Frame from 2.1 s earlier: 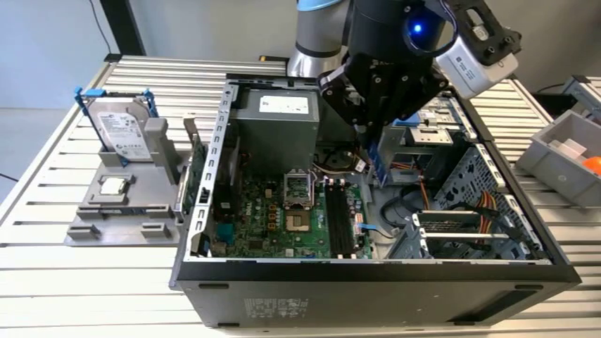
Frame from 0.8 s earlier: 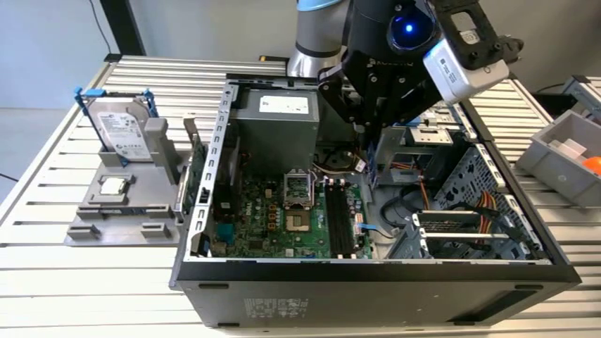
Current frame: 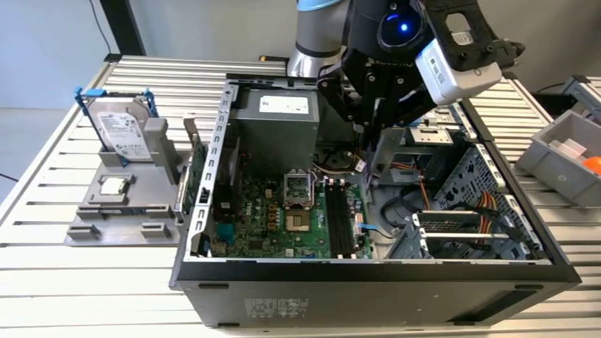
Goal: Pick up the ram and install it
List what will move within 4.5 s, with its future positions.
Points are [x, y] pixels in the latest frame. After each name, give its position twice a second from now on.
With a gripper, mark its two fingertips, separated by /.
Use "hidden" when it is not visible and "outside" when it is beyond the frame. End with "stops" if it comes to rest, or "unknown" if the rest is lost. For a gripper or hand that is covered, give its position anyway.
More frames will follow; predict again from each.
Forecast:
RAM stick: [367, 146] [367, 146] [367, 146] [367, 146] [367, 146] [366, 148] [364, 153] [364, 156] [364, 159] [363, 162]
gripper: [367, 147]/[367, 147] [367, 147]/[367, 147] [367, 147]/[367, 147] [367, 147]/[367, 147] [367, 147]/[367, 147] [367, 148]/[367, 148] [365, 152]/[365, 152] [365, 157]/[365, 157] stops

